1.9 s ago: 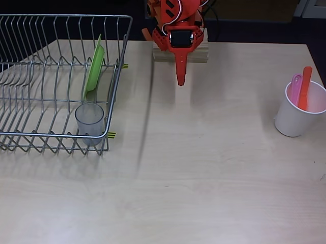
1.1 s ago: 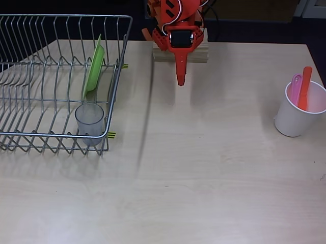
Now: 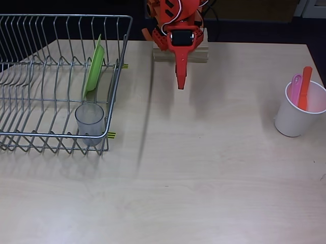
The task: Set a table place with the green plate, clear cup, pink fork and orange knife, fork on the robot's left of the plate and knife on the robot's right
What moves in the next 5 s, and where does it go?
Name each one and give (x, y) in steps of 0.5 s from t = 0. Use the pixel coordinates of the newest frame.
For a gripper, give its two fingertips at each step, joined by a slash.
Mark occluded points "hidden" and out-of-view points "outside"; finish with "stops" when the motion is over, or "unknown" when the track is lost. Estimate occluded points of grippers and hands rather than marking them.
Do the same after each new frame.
green plate: (94, 69) (94, 69) (94, 69) (94, 69) (94, 69) (94, 66) (94, 50) (95, 35) (139, 60) (195, 103) (197, 115)
gripper: (181, 86)/(181, 90) (165, 64)/(166, 64) (142, 48)/(141, 48) (115, 32)/(113, 31) (111, 47)/(87, 36) (104, 57)/(93, 52) (98, 49)/(98, 49) (101, 12)/(101, 12) (148, 19)/(147, 19) (204, 91)/(204, 91) (221, 113)/(221, 113)

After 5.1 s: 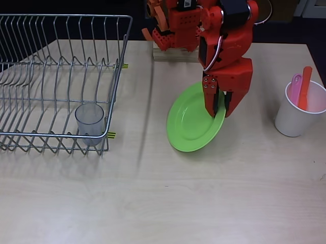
green plate: (196, 116) (199, 122) (192, 122) stops
gripper: (224, 119)/(224, 119) (238, 129)/(221, 127) (238, 137)/(217, 134) (227, 116)/(221, 117) (171, 74)/(157, 78) (140, 62)/(131, 66) (98, 59)/(93, 62) (77, 70)/(77, 71) (83, 75)/(67, 97) (93, 93)/(79, 120) (98, 101)/(85, 130)

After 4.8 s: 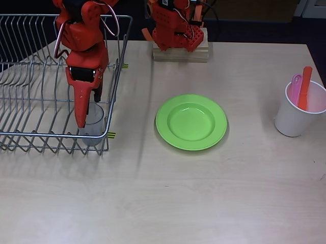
clear cup: (91, 124) (90, 123) (89, 122) (91, 107) (94, 89) (137, 113) (185, 145) (198, 157) (198, 162) (197, 165) (197, 165)
gripper: (96, 99)/(83, 127) (96, 105)/(83, 134) (94, 107)/(84, 129) (92, 103)/(84, 123) (76, 62)/(69, 75) (150, 105)/(157, 122) (187, 135)/(188, 157) (204, 142)/(203, 167) (202, 143)/(198, 172) (201, 142)/(197, 173) (201, 137)/(196, 176)

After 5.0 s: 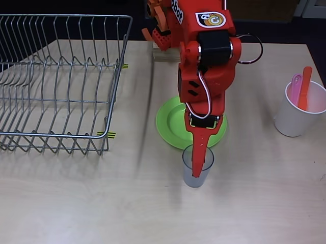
pink fork: (294, 99) (294, 99) (294, 99) (294, 99) (294, 99) (294, 99) (294, 99) (291, 96) (289, 94) (298, 86) (311, 82)
gripper: (201, 137)/(196, 176) (222, 100)/(224, 123) (263, 77)/(273, 94) (285, 67)/(299, 83) (285, 75)/(298, 91) (288, 77)/(299, 90) (289, 78)/(295, 86) (289, 80)/(290, 81) (288, 77)/(288, 78) (299, 68)/(299, 68) (313, 62)/(313, 62)

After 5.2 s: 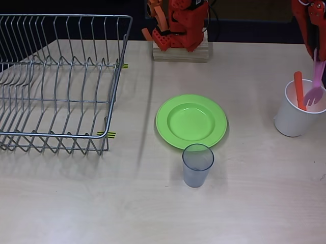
pink fork: (316, 81) (297, 89) (257, 129) (257, 138) (257, 146) (257, 150) (257, 150) (257, 150) (255, 148) (250, 141) (244, 134)
gripper: (316, 58)/(316, 58) (291, 68)/(291, 68) (257, 110)/(257, 110) (255, 116)/(256, 116) (250, 112)/(253, 117) (253, 113)/(253, 113) (255, 131)/(255, 131) (253, 135)/(253, 135) (250, 133)/(250, 133) (239, 118)/(239, 118) (236, 111)/(236, 111)

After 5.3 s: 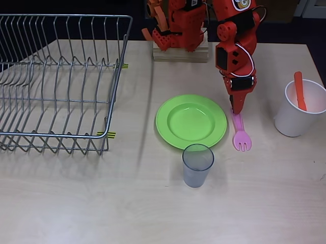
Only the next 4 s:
gripper: (235, 110)/(235, 110) (254, 102)/(260, 108) (267, 73)/(277, 84) (279, 72)/(290, 83) (286, 76)/(294, 85) (290, 77)/(297, 84) (289, 77)/(298, 87) (291, 77)/(300, 86) (295, 78)/(299, 82)

